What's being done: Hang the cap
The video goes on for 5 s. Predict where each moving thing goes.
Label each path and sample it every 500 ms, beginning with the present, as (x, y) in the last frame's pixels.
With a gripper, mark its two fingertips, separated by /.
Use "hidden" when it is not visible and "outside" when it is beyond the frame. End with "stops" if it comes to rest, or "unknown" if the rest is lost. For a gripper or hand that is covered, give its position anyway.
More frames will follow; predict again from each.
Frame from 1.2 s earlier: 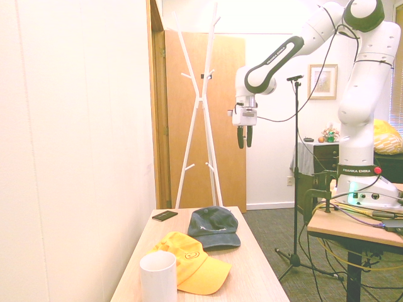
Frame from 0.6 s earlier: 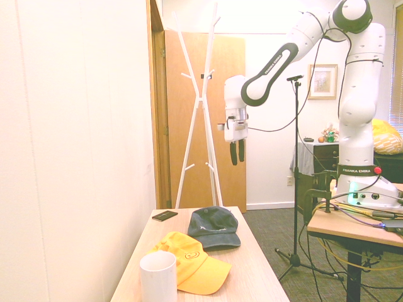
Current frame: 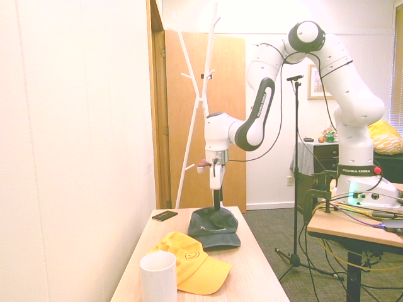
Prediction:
dark gray baseball cap: (213, 228) (213, 228) (213, 228) (213, 226) (210, 220) (202, 172) (197, 114) (198, 92) (203, 90) (206, 88) (206, 91)
robot gripper: (217, 210)/(221, 201) (211, 213)/(215, 205) (206, 216)/(209, 209) (204, 215)/(207, 210) (205, 207)/(206, 205) (202, 157)/(203, 155) (200, 102)/(201, 99) (201, 81)/(202, 78) (204, 78)/(205, 76) (207, 77)/(208, 73) (208, 79)/(209, 72)

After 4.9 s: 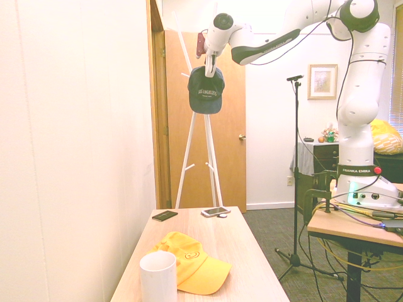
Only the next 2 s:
dark gray baseball cap: (206, 90) (207, 94) (209, 96) stops
robot gripper: (207, 78)/(208, 72) (209, 81)/(210, 72) (208, 76)/(209, 68) (198, 61)/(201, 57) (191, 74)/(198, 72)

